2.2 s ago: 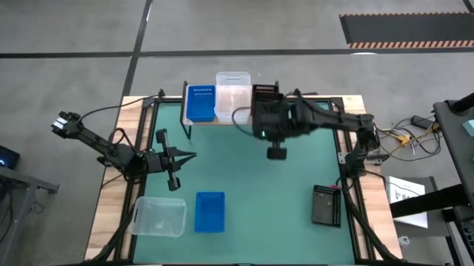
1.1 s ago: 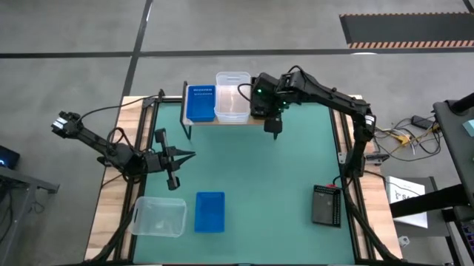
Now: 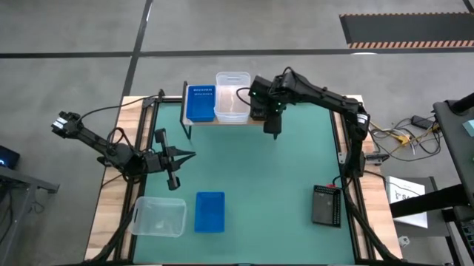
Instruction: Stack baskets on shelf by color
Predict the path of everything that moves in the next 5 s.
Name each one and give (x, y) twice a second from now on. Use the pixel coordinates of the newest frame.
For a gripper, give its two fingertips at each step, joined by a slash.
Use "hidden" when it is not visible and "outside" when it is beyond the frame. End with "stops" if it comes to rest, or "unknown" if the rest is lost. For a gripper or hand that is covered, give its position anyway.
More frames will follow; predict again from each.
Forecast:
robot's left gripper: (194, 153)/(194, 153) (195, 153)/(195, 153) (196, 154)/(196, 154) (200, 157)/(200, 157) (212, 168)/(212, 168) (230, 183)/(230, 183) (240, 197)/(240, 197) (240, 210)/(240, 210) (220, 233)/(220, 233) (207, 239)/(207, 239) (211, 229)/(211, 236)
robot's right gripper: (267, 117)/(267, 113) (269, 123)/(269, 120) (261, 153)/(261, 153) (259, 171)/(259, 171) (267, 175)/(267, 175) (274, 158)/(274, 158) (290, 154)/(290, 154) (297, 153)/(297, 153) stops

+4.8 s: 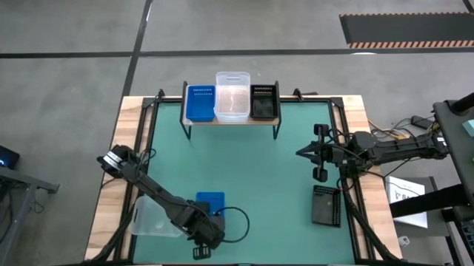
blue plastic basket: (210, 212) (210, 212) (210, 211) (216, 208) (223, 194) (221, 162) (207, 121) (195, 94) (198, 94) (198, 97) (200, 101)
robot's left gripper: (208, 236)/(208, 238) (216, 223)/(216, 234) (217, 224)/(217, 232) (223, 231)/(223, 231) (233, 215)/(233, 215) (228, 187)/(228, 187) (210, 136)/(210, 136) (198, 105)/(198, 105) (202, 106)/(202, 106) (206, 108)/(206, 108) (208, 110)/(208, 110)

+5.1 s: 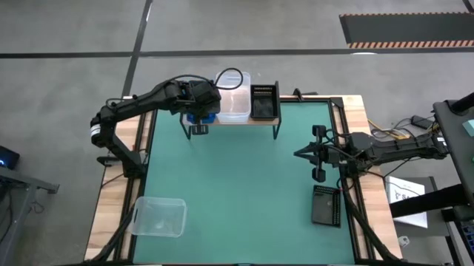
clear plastic container: (158, 216) (158, 216) (158, 216) (158, 216) (158, 216) (158, 216) (162, 214) (186, 207) (229, 199) (250, 146) (230, 77)
robot's left gripper: (208, 110)/(208, 110) (209, 110)/(209, 115) (226, 137)/(226, 144) (226, 193)/(225, 200) (195, 207)/(198, 212) (182, 218)/(187, 221) (184, 219)/(185, 220) (195, 226)/(195, 226) (216, 229)/(216, 229) (236, 165)/(236, 165) (227, 100)/(227, 100)
robot's right gripper: (294, 154)/(294, 154) (294, 154)/(294, 154) (293, 155)/(293, 155) (293, 155)/(293, 155) (290, 157)/(290, 157) (284, 161)/(284, 161) (283, 161)/(283, 161) (283, 161)/(283, 161) (284, 161)/(284, 161) (290, 159)/(290, 159) (293, 160)/(293, 160)

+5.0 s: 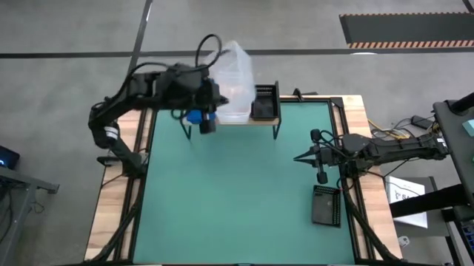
clear plastic container: (230, 77) (234, 85) (233, 87) (232, 88) (232, 88) (232, 88) (232, 88) (232, 92) stops
robot's left gripper: (229, 101)/(229, 101) (233, 103)/(233, 103) (231, 102)/(231, 102) (230, 103)/(230, 103) (230, 103)/(230, 103) (230, 103)/(230, 103) (230, 102)/(230, 103) (229, 98)/(229, 103) (241, 114)/(240, 118) (257, 191)/(257, 191) (245, 205)/(245, 205)

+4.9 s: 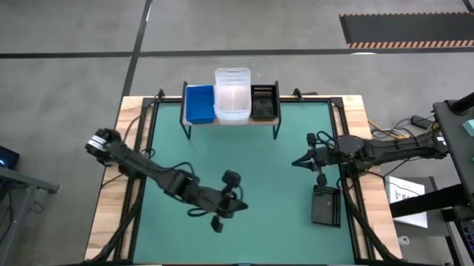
black perforated basket: (326, 205) (326, 205) (326, 205) (326, 205) (317, 203) (294, 191) (276, 150) (274, 112) (268, 94) (267, 94) (265, 98)
robot's left gripper: (248, 206)/(248, 206) (228, 189)/(228, 189) (221, 184)/(221, 184) (221, 184)/(221, 184) (221, 184)/(221, 184) (214, 165)/(214, 165) (205, 161)/(205, 161) stops
robot's right gripper: (291, 164)/(291, 164) (289, 189)/(289, 189) (323, 207)/(323, 207) (329, 233)/(328, 227) (322, 229)/(321, 224) (292, 214)/(292, 214) (275, 172)/(275, 172) (270, 130)/(270, 130) (264, 111)/(264, 111) (261, 111)/(261, 111) (260, 112)/(260, 109)

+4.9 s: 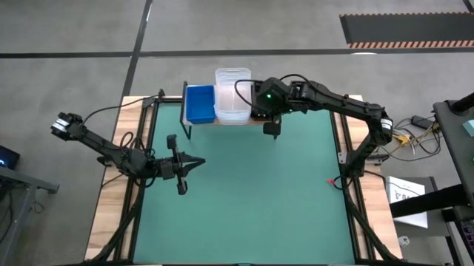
robot's left gripper: (204, 160)/(204, 160) (204, 160)/(204, 160) (204, 160)/(204, 160) (204, 160)/(204, 160) (204, 160)/(204, 160) (205, 161)/(205, 161) (193, 160)/(193, 160) (196, 163)/(196, 163) (196, 163)/(196, 163) (189, 171)/(189, 171) (176, 154)/(176, 154)
robot's right gripper: (260, 112)/(260, 109) (260, 113)/(260, 108) (257, 113)/(257, 110) (257, 110)/(257, 104) (257, 108)/(257, 108) (257, 114)/(257, 111) (258, 114)/(258, 111) (255, 112)/(255, 112) (256, 112)/(256, 112) (260, 154)/(260, 154) (281, 146)/(281, 146)

